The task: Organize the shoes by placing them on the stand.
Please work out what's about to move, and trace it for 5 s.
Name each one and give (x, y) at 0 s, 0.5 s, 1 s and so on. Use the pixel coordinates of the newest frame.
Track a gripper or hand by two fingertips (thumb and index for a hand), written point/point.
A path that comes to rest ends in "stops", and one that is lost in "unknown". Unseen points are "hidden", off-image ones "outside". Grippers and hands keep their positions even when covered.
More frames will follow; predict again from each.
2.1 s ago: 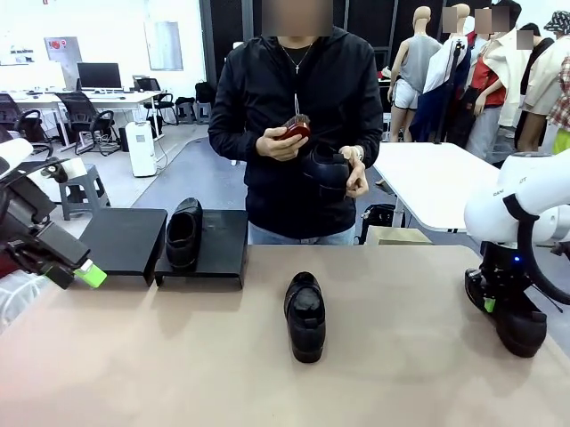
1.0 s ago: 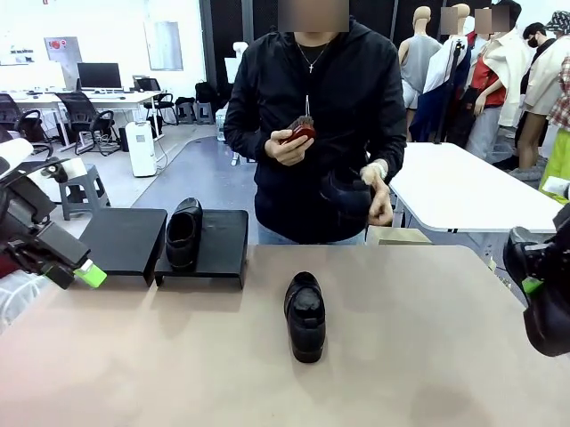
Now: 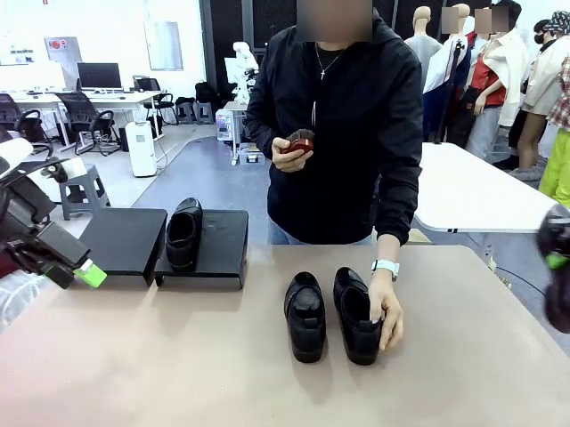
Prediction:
black leather shoe: (565, 269) (568, 294) (465, 278) (333, 301) (266, 326) (252, 345) (244, 362) (238, 372) stops
red wooden shoe brush: (298, 142) (298, 141) (286, 184) hidden hidden hidden hidden hidden hidden hidden hidden
hand on the left: (289, 143)/(304, 151) (290, 142)/(305, 150) (281, 184)/(293, 192) outside outside outside outside outside outside (266, 247)/(262, 262) (264, 247)/(259, 262)
hand on the right: (374, 320)/(382, 349) (390, 282)/(403, 307) (365, 255)/(371, 271) outside outside outside outside outside outside (364, 246)/(368, 260) (366, 246)/(369, 260)
robot's right gripper: (550, 264)/(547, 263) outside (488, 252)/(485, 251) (312, 299)/(309, 299) (230, 339)/(227, 339) (230, 347)/(226, 347) (231, 357)/(228, 357) (228, 351)/(212, 348) (260, 331)/(220, 319) (434, 317)/(393, 289) (522, 277)/(493, 246)

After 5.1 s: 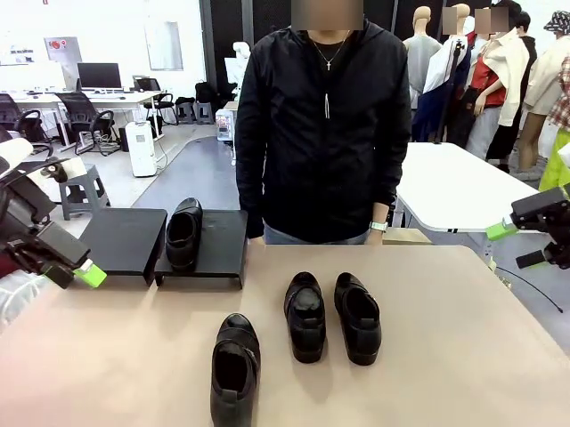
black leather shoe: (235, 373) (235, 373) (235, 373) (235, 373) (235, 373) (235, 373) (235, 373) (235, 373) (234, 373) (226, 342) (215, 288)
robot's left gripper: (98, 281)/(71, 282) (98, 281)/(71, 282) (98, 281)/(71, 282) (98, 281)/(71, 282) (183, 331)/(134, 324) (225, 353)/(173, 359) (226, 356)/(179, 362) (225, 372)/(179, 376) (218, 379)/(193, 380) (213, 380)/(210, 380) (204, 341)/(202, 341)
robot's right gripper: (519, 266)/(491, 236) (519, 283)/(490, 252) stops

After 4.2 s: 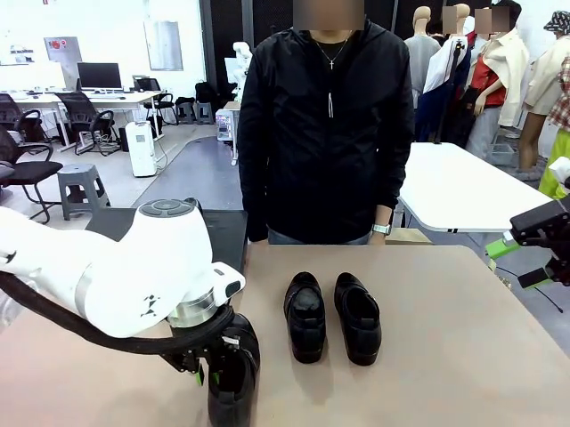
black leather shoe: (233, 374) (222, 320) (210, 267) (202, 229) (205, 254) (208, 208) (216, 214) (215, 225) (215, 233) (215, 242) (217, 241)
robot's left gripper: (217, 380)/(202, 380) (211, 374)/(209, 374) (191, 307)/(188, 307) (175, 245)/(173, 245) (178, 262)/(176, 262) (187, 201)/(185, 201) (209, 218)/(207, 218) (201, 223)/(200, 224) (205, 224)/(200, 224) (214, 220)/(191, 222) (217, 203)/(179, 207)

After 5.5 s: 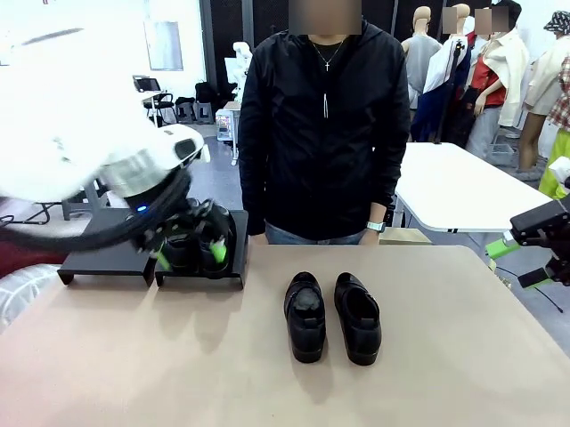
robot's left gripper: (220, 254)/(173, 259) (130, 293)/(91, 294) (135, 296)/(96, 295) (136, 295)/(96, 295) (122, 300)/(82, 308) stops
robot's right gripper: (522, 284)/(492, 253) (522, 284)/(492, 253) (522, 284)/(492, 253) (522, 284)/(492, 253) (522, 284)/(492, 253) (522, 284)/(492, 253) (519, 284)/(489, 253) (369, 274)/(329, 262) (343, 287)/(302, 280) (336, 309)/(294, 300) (339, 313)/(298, 302)

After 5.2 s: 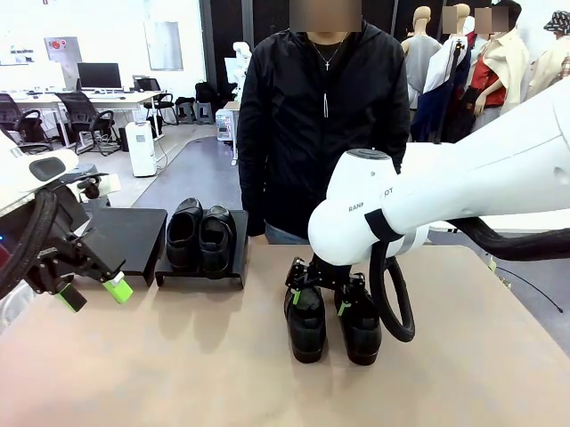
black leather shoe with gray stuffing: (305, 318) (305, 318) (304, 318) (298, 320) (272, 331) (235, 346) (209, 357) (203, 361) stops
robot's right gripper: (338, 313)/(298, 301) (331, 314)/(302, 305) (325, 320)/(317, 317) (320, 319)/(319, 319) (303, 318)/(301, 317) (256, 357)/(254, 357) (223, 357)/(222, 356) (226, 361)/(211, 358) (322, 311)/(289, 298) (484, 276)/(456, 259) (530, 269)/(514, 253)

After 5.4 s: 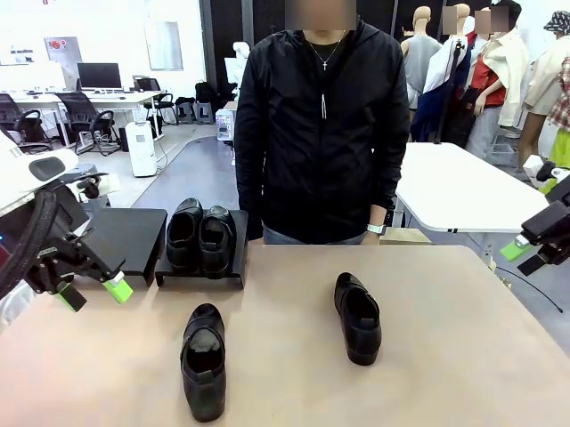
robot's left gripper: (124, 297)/(84, 304) (124, 297)/(84, 304) (124, 297)/(84, 304) (177, 319)/(123, 335) (181, 320)/(127, 337) (189, 322)/(133, 342) (225, 290)/(178, 310) (237, 305)/(195, 322) (246, 316)/(201, 333) (247, 337)/(202, 352) (241, 342)/(205, 352)

